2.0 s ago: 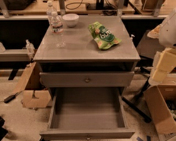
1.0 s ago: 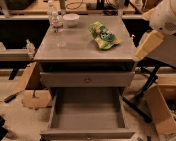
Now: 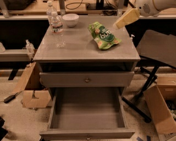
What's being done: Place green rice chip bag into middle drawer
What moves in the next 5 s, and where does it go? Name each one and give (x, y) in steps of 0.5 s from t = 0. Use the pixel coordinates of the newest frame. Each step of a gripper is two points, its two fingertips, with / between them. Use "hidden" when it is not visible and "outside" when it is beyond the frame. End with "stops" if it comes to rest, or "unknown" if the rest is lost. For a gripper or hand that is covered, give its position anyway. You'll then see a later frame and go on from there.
robot gripper: (115, 27)/(128, 1) (101, 30)/(118, 9) (95, 33)/(112, 16) (92, 37)/(108, 23) (93, 37)/(102, 30) (94, 36)/(101, 31) stops

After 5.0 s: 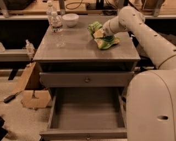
green rice chip bag: (104, 36) (104, 36) (104, 36) (104, 36) (103, 36) (103, 36) (103, 36) (106, 26) (110, 14) (129, 10) (147, 13)
robot gripper: (94, 36)/(100, 31) (94, 36)/(100, 31) (94, 36)/(100, 31) (94, 36)/(100, 31) (93, 37)/(99, 32) (91, 39)/(98, 32) (93, 37)/(98, 32) (96, 28)/(101, 24) (98, 17)/(104, 13) (112, 10)/(118, 5) (128, 10)/(133, 6)

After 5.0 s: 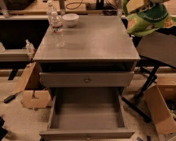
green rice chip bag: (147, 13) (145, 16) (146, 31) (150, 52) (145, 72) (142, 77) (130, 92) (121, 102) (114, 106) (108, 109) (108, 109)
robot gripper: (128, 10)/(133, 6) (127, 14)/(131, 10) (130, 27)/(135, 23) (137, 45)/(140, 43) (133, 63)/(137, 61) (131, 69)/(134, 66) (120, 84)/(123, 82) (113, 95)/(116, 93) (106, 100)/(109, 98) (101, 103)/(104, 101) (101, 103)/(104, 101)

